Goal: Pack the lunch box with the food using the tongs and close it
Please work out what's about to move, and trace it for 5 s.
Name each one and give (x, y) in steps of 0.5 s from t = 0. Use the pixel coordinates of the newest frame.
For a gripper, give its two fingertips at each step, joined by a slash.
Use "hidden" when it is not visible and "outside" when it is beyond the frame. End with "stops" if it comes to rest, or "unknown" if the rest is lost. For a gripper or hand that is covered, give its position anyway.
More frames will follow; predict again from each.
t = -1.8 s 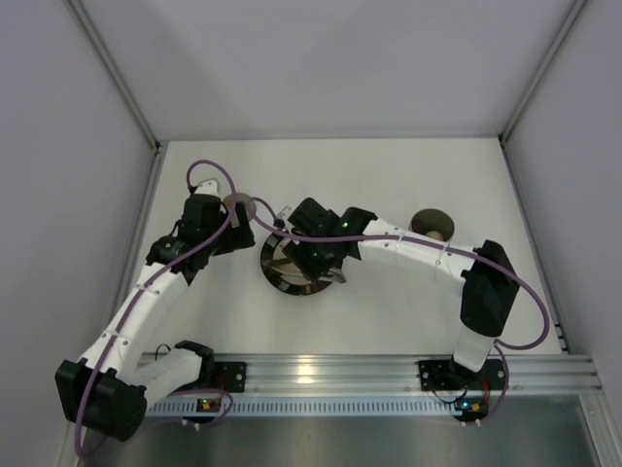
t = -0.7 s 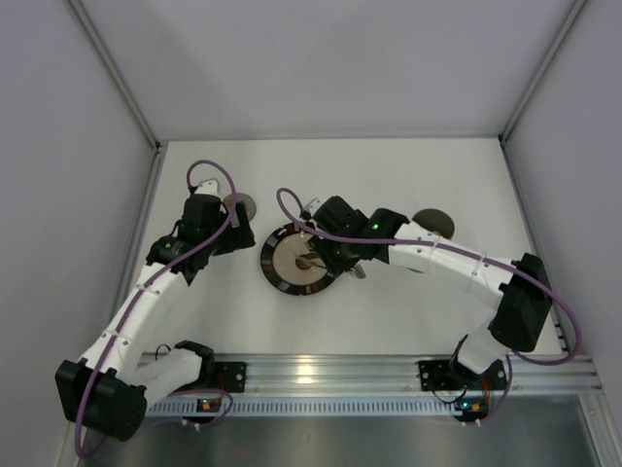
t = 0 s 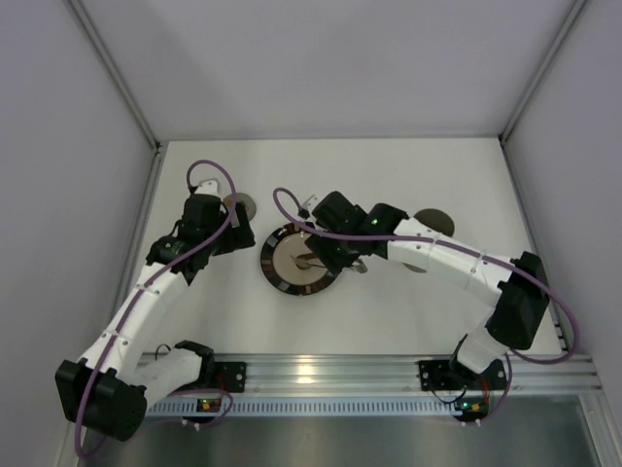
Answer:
metal tongs: (328, 260) (333, 260) (339, 266) (343, 267) (344, 264) (341, 262) (343, 259) (346, 254) (365, 243) (405, 234) (445, 238)
brown curved shrimp: (306, 261) (305, 261) (305, 261) (306, 260) (305, 259) (301, 255) (304, 250) (309, 245) (327, 228) (369, 209) (409, 202)
robot's right gripper: (330, 267)/(345, 252) (334, 267)/(346, 254) (341, 275)/(348, 266) (345, 272)/(353, 264) (345, 270)/(353, 261) (343, 267)/(348, 262) (345, 263)/(350, 258) (348, 258)/(353, 253) (358, 250)/(364, 246) (404, 235)/(411, 232) (444, 242)/(452, 241)

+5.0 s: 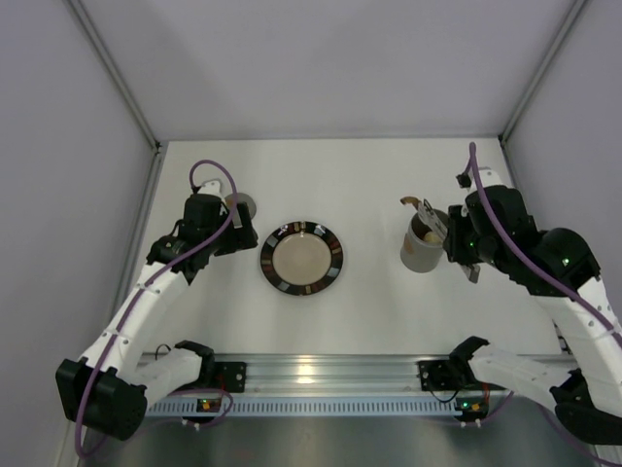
metal tongs: (447, 238) (454, 245) (457, 251) (458, 256) (459, 257) (459, 255) (404, 192) (376, 176) (365, 187) (363, 192) (362, 197)
brown curved shrimp: (411, 201) (419, 206) (426, 212) (428, 218) (429, 228) hidden hidden hidden hidden hidden hidden
robot's right gripper: (447, 243)/(455, 242) (455, 247)/(464, 247) (456, 255)/(464, 255) (457, 260)/(465, 261) (456, 260)/(466, 261) (454, 259)/(467, 260) (398, 194)/(411, 192) (373, 180)/(385, 180) (361, 194)/(378, 195) (359, 196)/(379, 197) (357, 199)/(378, 199)

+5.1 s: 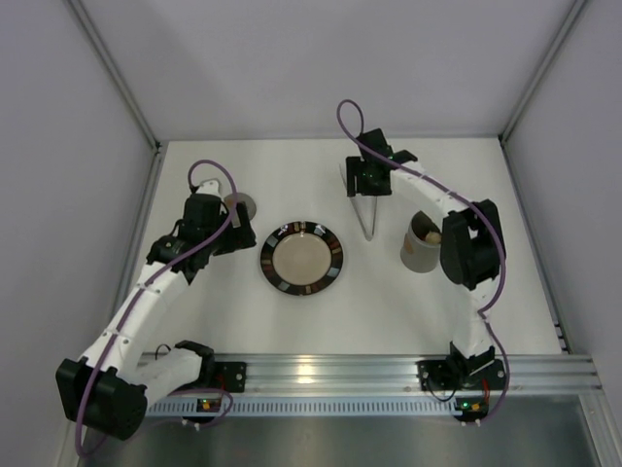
round grey lid with tan strap: (238, 208) (238, 208) (238, 208) (238, 208) (238, 208) (238, 208) (237, 207) (235, 204) (262, 199) (305, 198) (326, 195)
robot's left gripper: (220, 242)/(253, 235) (214, 238)/(246, 226) (220, 220)/(241, 206) (230, 207)/(245, 197) (232, 207)/(243, 197) (234, 209)/(242, 201) (237, 207)/(241, 203) (234, 205)/(239, 201) (245, 190)/(250, 187) (320, 170)/(320, 170) (311, 182)/(320, 181)
robot's right gripper: (350, 195)/(372, 194) (332, 188)/(354, 186) (330, 185)/(353, 182) (342, 189)/(366, 186) (350, 195)/(374, 192) (360, 198)/(384, 195) (367, 202)/(391, 200) (373, 197)/(397, 195) (399, 188)/(424, 188) (451, 196)/(480, 203) (441, 204)/(469, 211)

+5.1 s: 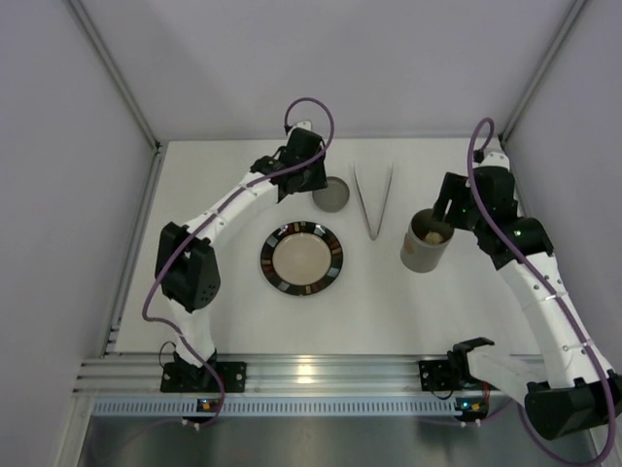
round grey lid with tan strap: (331, 194) (331, 194) (331, 194) (331, 193) (326, 184) (324, 151) (340, 153) (350, 157) (354, 161) stops
robot's left gripper: (309, 184)/(323, 182) (303, 192)/(314, 189) (308, 193)/(316, 192) (314, 198)/(314, 198) (306, 187)/(307, 187) (324, 163)/(324, 163) (353, 173)/(353, 173) (356, 171)/(356, 171) (360, 175)/(360, 175) stops
robot's right gripper: (436, 206)/(464, 211) (431, 207)/(458, 212) (430, 207)/(456, 212) (429, 207)/(455, 212) (421, 204)/(447, 207) (389, 173)/(407, 171) (375, 153)/(386, 150) (371, 147)/(379, 146) (374, 144)/(381, 141) (375, 149)/(377, 144) (372, 153)/(375, 146)

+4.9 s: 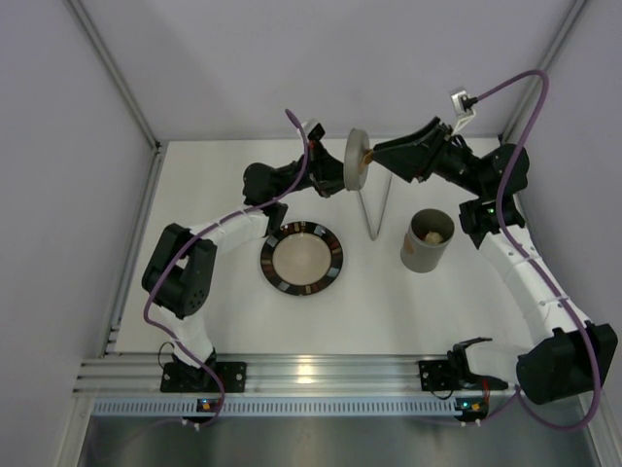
robot's left gripper: (363, 173)/(363, 173) (364, 174)/(364, 174) (366, 176)/(366, 176) (367, 179)/(367, 179) (368, 180)/(368, 180) (368, 180)/(368, 180) (368, 180)/(368, 180) (369, 180)/(368, 180) (371, 180)/(368, 175) (364, 177)/(361, 171) (343, 170)/(340, 165)
robot's right gripper: (372, 152)/(375, 146) (370, 157)/(372, 151) (370, 159)/(371, 154) (371, 164)/(371, 160) (373, 168)/(373, 163) (373, 177)/(374, 170) (371, 171)/(372, 169) (370, 168)/(370, 168) (367, 171)/(367, 170) (370, 162)/(371, 162) (378, 165)/(379, 164)

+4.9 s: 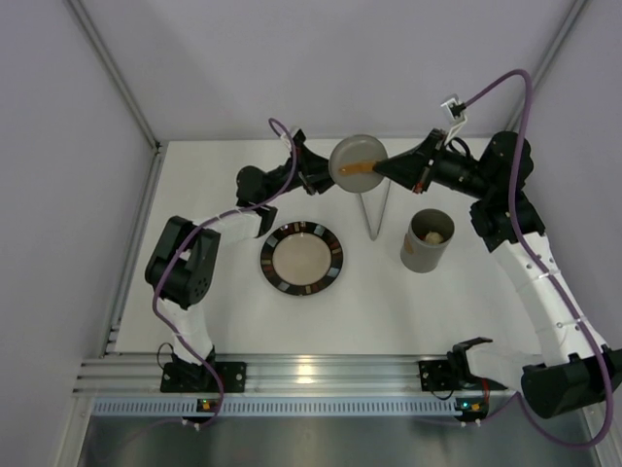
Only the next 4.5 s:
round grey lid with tan strap: (358, 163) (406, 160) (423, 204) (432, 220) (432, 225) (431, 226) (431, 226) (436, 225) stops
robot's left gripper: (348, 170)/(345, 165) (322, 177)/(323, 174) (312, 186)/(314, 184) (311, 192)/(312, 189) stops
robot's right gripper: (375, 165)/(376, 165) (421, 161)/(422, 161) (436, 202)/(436, 202) (443, 219)/(444, 219) (445, 221)/(445, 222) (448, 221)/(448, 222) (448, 223)/(448, 223) (452, 221)/(452, 222) (455, 212)/(460, 222) (458, 196)/(464, 207)

